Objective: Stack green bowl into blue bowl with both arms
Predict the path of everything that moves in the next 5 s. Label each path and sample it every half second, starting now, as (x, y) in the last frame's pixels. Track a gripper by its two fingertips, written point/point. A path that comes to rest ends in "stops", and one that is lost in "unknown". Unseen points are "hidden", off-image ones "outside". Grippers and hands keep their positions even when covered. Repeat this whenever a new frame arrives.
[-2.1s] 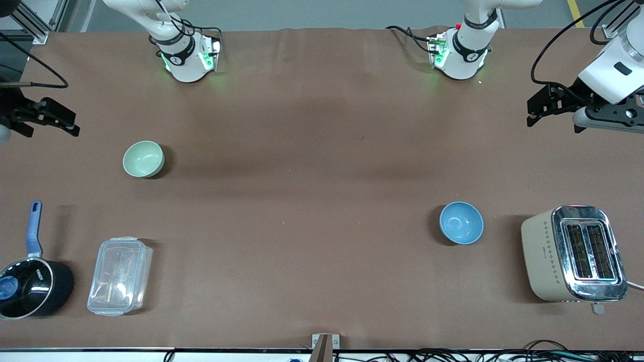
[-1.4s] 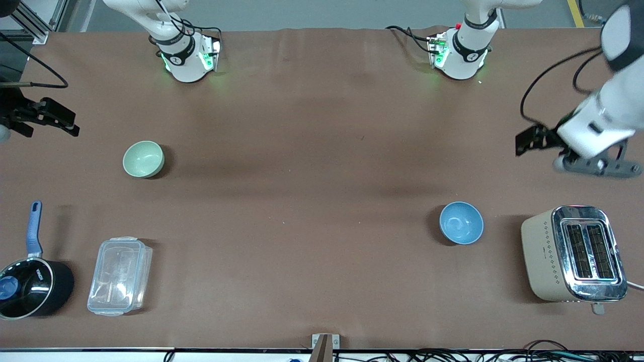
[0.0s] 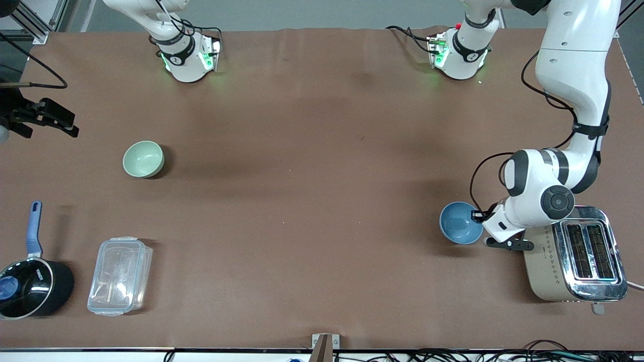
blue bowl: (461, 222) (455, 224) (402, 208) (335, 185) (307, 180) stops
green bowl: (143, 159) (143, 159) (143, 159) (143, 159) (143, 159) (143, 159) (146, 159) (145, 158) (141, 155) (137, 152) (187, 154)
robot's left gripper: (476, 220)/(484, 221) (475, 226)/(477, 226) (426, 212)/(427, 212) (347, 180)/(348, 180) (322, 178)/(323, 177) (324, 196)/(343, 192) (383, 216)/(416, 209) (488, 204)/(528, 202) (518, 171)/(563, 174) (529, 145)/(573, 147) (529, 141)/(573, 143)
robot's right gripper: (33, 134)/(75, 133) (33, 134)/(75, 134) (31, 134)/(73, 134) (29, 152)/(65, 149) (74, 162)/(98, 158) (110, 160)/(127, 158) (129, 158)/(139, 156) (137, 157)/(138, 157) (121, 160)/(122, 160) (119, 156)/(120, 156) (170, 150)/(171, 150)

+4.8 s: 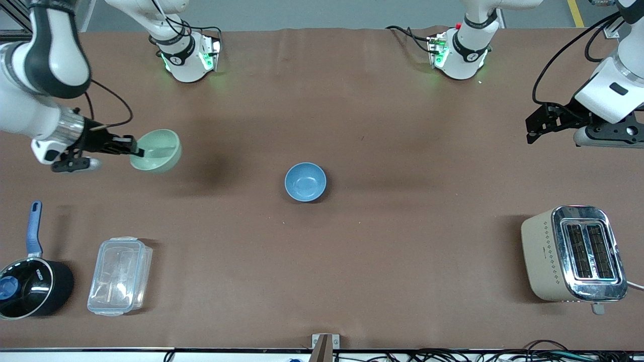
green bowl: (156, 151) (223, 157) (277, 166) (304, 173) (303, 177) stops
robot's left gripper: (530, 141)/(574, 143) (529, 141)/(573, 143) (528, 141)/(572, 144) (523, 143)/(566, 146) (520, 144)/(564, 147) (521, 145)/(564, 148) (523, 145)/(567, 148) (523, 145)/(567, 149) (520, 148)/(563, 151) (520, 148)/(564, 151) (515, 146)/(558, 151)
robot's right gripper: (141, 154)/(141, 154) (207, 153)/(208, 153) (275, 162)/(276, 162) (285, 172)/(286, 172) (290, 168)/(292, 168) (289, 170)/(290, 171) (290, 174)/(291, 174) (290, 173)/(293, 174) (288, 174)/(294, 176) (267, 181)/(283, 188) (169, 188)/(191, 197)

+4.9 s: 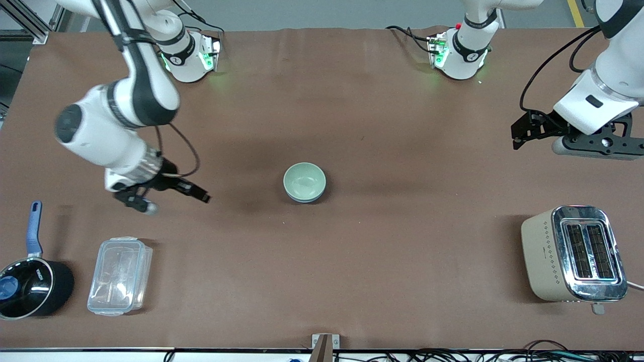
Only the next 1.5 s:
robot's right gripper: (186, 191)/(206, 200) (99, 175)/(125, 181) (24, 147)/(57, 150) (3, 120)/(46, 121)

